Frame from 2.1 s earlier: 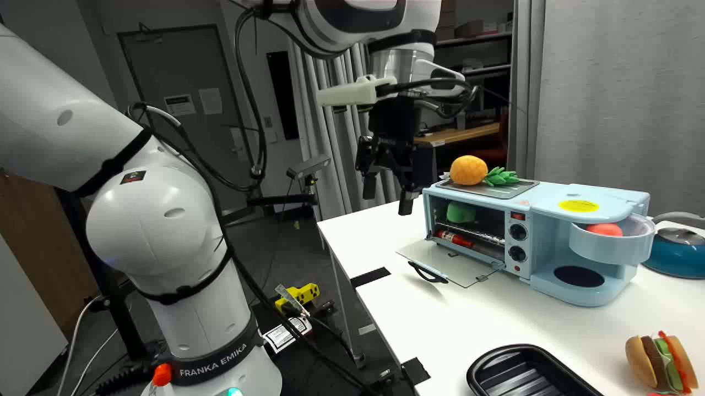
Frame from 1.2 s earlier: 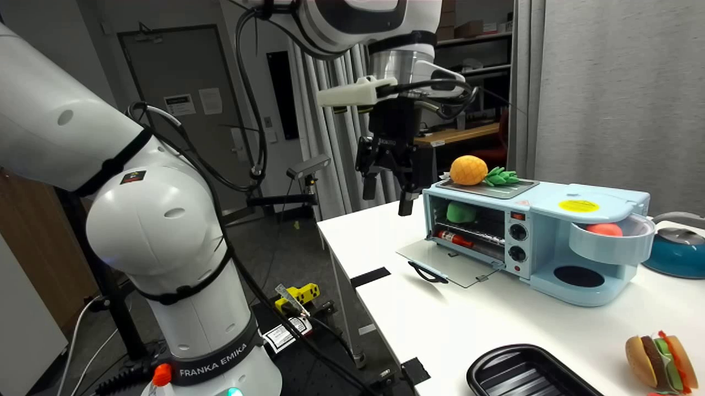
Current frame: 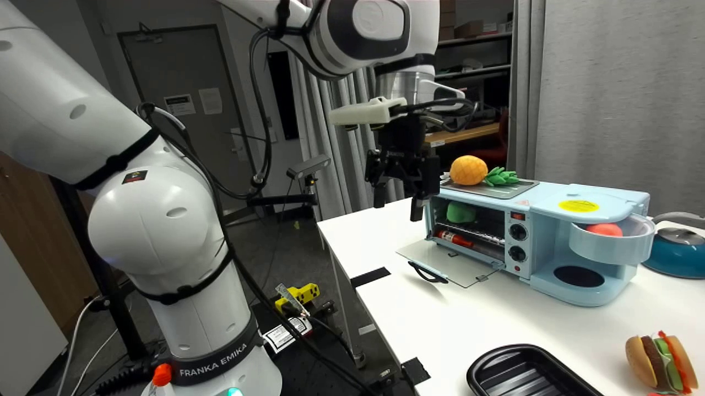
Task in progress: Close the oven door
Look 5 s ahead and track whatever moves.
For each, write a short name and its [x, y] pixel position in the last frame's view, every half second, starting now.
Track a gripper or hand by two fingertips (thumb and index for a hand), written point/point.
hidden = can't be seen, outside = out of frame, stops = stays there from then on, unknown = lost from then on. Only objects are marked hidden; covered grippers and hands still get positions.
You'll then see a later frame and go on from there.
human hand on the left: outside outside [2, 254]/[35, 262] outside [1, 206]/[21, 210] [1, 211]/[19, 217] outside outside [1, 225]/[18, 229] [3, 229]/[25, 234] [5, 232]/[32, 235]
gripper: [416, 220]/[381, 208] [428, 237]/[395, 225] [439, 246]/[409, 232] [446, 254]/[417, 239] [446, 255]/[417, 239] [434, 272]/[406, 255] [426, 287]/[399, 269] [421, 297]/[397, 277] [424, 290]/[401, 271] [428, 294]/[406, 275] [440, 293]/[417, 274]

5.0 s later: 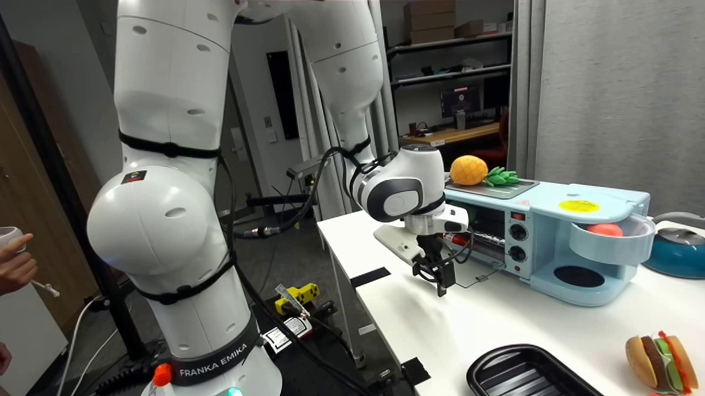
glass oven door with black handle: [446, 263] [446, 263] [446, 262] [446, 257] [447, 246] [452, 235] [460, 230] [466, 228] stops
human hand on the left: [5, 232]/[32, 235] [3, 223]/[23, 225] [0, 208]/[5, 209] outside outside [0, 163]/[10, 169] [3, 139]/[22, 136] [0, 124]/[14, 134] [0, 131]/[4, 136] outside outside
human hand on the right: [8, 353]/[2, 371] [9, 355]/[3, 372] [10, 354]/[3, 373] [10, 355]/[3, 373] [10, 352]/[8, 368] [17, 351]/[24, 359] [32, 348]/[41, 350] [42, 337]/[51, 340] [44, 333]/[52, 337] [29, 336]/[35, 342] outside
gripper: [440, 293]/[417, 274] [445, 293]/[421, 275] [447, 291]/[421, 274] [447, 282]/[421, 266] [451, 260]/[425, 246] [458, 232]/[430, 221] [467, 207]/[439, 198] [475, 195]/[446, 188] [471, 186]/[443, 181] stops

